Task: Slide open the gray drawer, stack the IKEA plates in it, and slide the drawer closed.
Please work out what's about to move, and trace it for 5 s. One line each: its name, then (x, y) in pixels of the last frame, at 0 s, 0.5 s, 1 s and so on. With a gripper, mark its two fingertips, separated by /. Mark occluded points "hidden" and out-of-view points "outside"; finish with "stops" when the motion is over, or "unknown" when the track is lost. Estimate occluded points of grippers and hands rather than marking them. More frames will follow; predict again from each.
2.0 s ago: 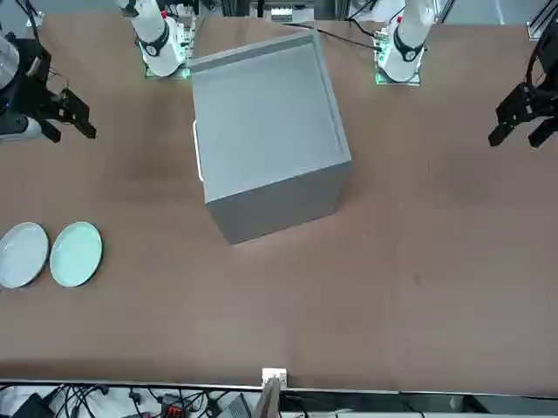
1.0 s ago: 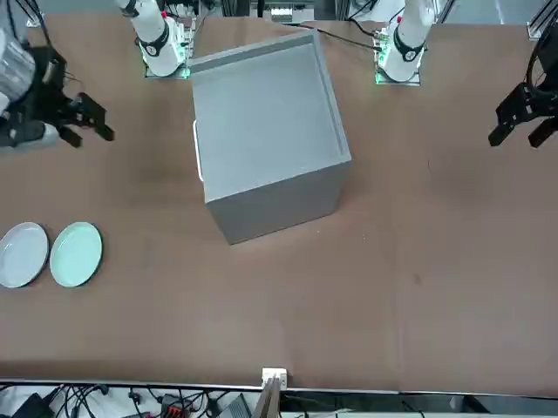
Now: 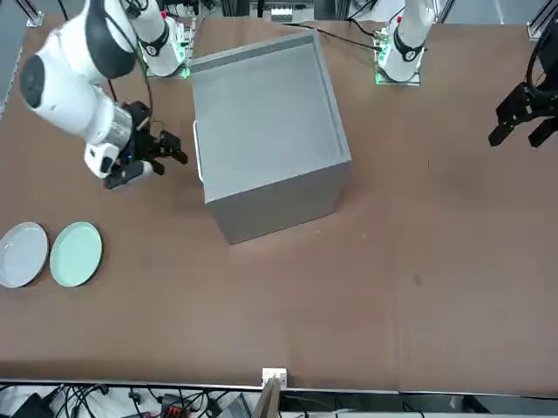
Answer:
gray drawer with wooden interior: (248, 146) (248, 146) (248, 146) (248, 146) (248, 146) (248, 146) (230, 151) (211, 156) (200, 158) (191, 161) (183, 163)
left gripper: (186, 161)/(163, 172) (196, 159)/(174, 171) (200, 159)/(178, 172) (204, 157)/(183, 172) (206, 158)/(187, 172) (207, 159)/(187, 175) (187, 164)/(170, 182) (165, 169)/(148, 188) (146, 173)/(128, 191) (128, 176)/(108, 193) (110, 179)/(88, 195)

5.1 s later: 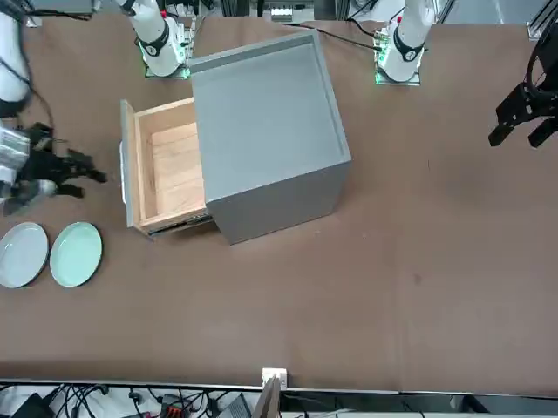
mint green plate: (76, 254) (76, 254) (76, 254) (76, 254) (76, 254) (76, 254) (73, 255) (67, 253) (50, 222) (66, 169) (135, 145)
left gripper: (106, 180)/(83, 195) (62, 196)/(40, 200) (49, 218)/(33, 218) (58, 233)/(45, 236) (64, 238)/(53, 241) (68, 240)/(58, 244) (65, 239)/(61, 241) (52, 235)/(49, 238) (33, 203)/(29, 206) (44, 154)/(41, 158) (110, 138)/(106, 143)

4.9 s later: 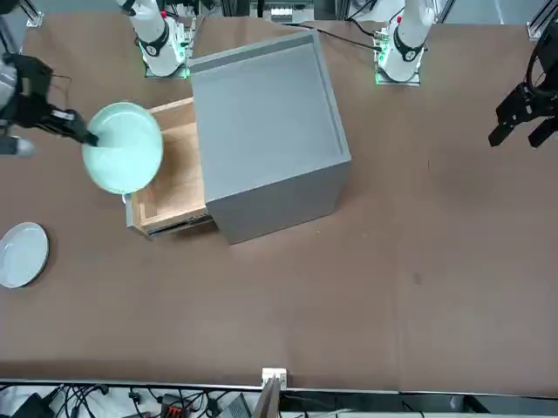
mint green plate: (122, 148) (161, 143) (181, 149) (192, 159) (198, 167) stops
left gripper: (98, 139)/(94, 145) (137, 138)/(134, 143) (158, 142)/(155, 147) (170, 146)/(167, 153) (122, 140)/(119, 147) (46, 166)/(43, 172) (17, 198)/(14, 203) (5, 218)/(1, 223) (11, 227)/(4, 231) (16, 234)/(8, 238) (20, 235)/(14, 238)

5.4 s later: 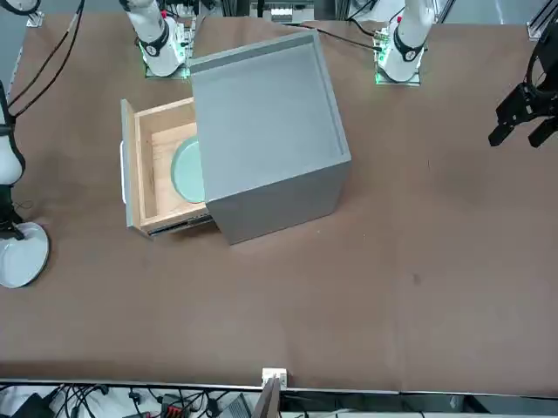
pale blue plate: (22, 255) (21, 252) (19, 249) (6, 212) (53, 173) (112, 143) (146, 128) (172, 138) (189, 152) (195, 162) (198, 167)
left gripper: (24, 236)/(19, 239) (16, 231)/(12, 234) (9, 226)/(5, 229) outside (31, 165)/(28, 170) (87, 139)/(84, 145) (121, 130)/(117, 135) (149, 140)/(145, 145) (167, 151)/(163, 156) (170, 154)/(165, 159) (153, 156)/(146, 160)

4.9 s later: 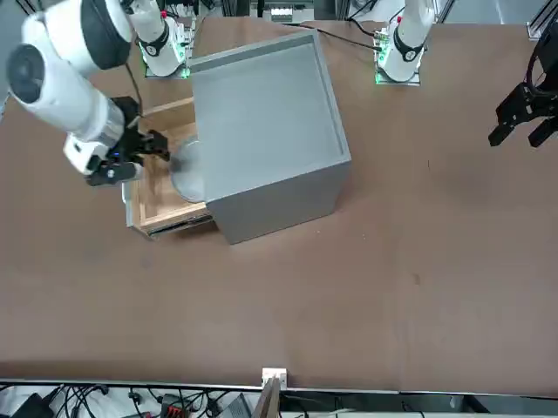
gray drawer with wooden interior: (180, 164) (180, 164) (180, 164) (189, 162) (198, 159) (217, 154) (237, 149) (248, 146) stops
pale blue plate: (198, 167) (198, 167) (198, 167) (207, 165) (215, 162) (225, 159) hidden hidden hidden hidden hidden
left gripper: (169, 155)/(163, 159) (110, 163)/(85, 171) (97, 180)/(88, 186) (120, 183)/(114, 189) (143, 186)/(139, 192) (164, 178)/(160, 183) (187, 172)/(183, 177) (200, 169)/(196, 175) (184, 173)/(174, 178) (150, 180)/(127, 183) (117, 181)/(85, 183)

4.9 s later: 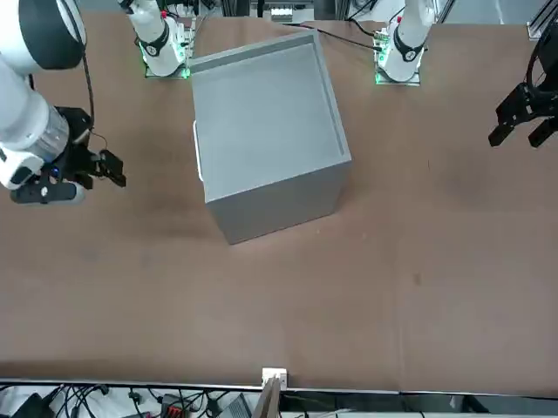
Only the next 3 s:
left gripper: (125, 185)/(92, 187) (89, 169)/(54, 171) (77, 158)/(40, 159) (81, 148)/(46, 150) (89, 140)/(55, 143) (94, 140)/(60, 144) (97, 140)/(63, 145)

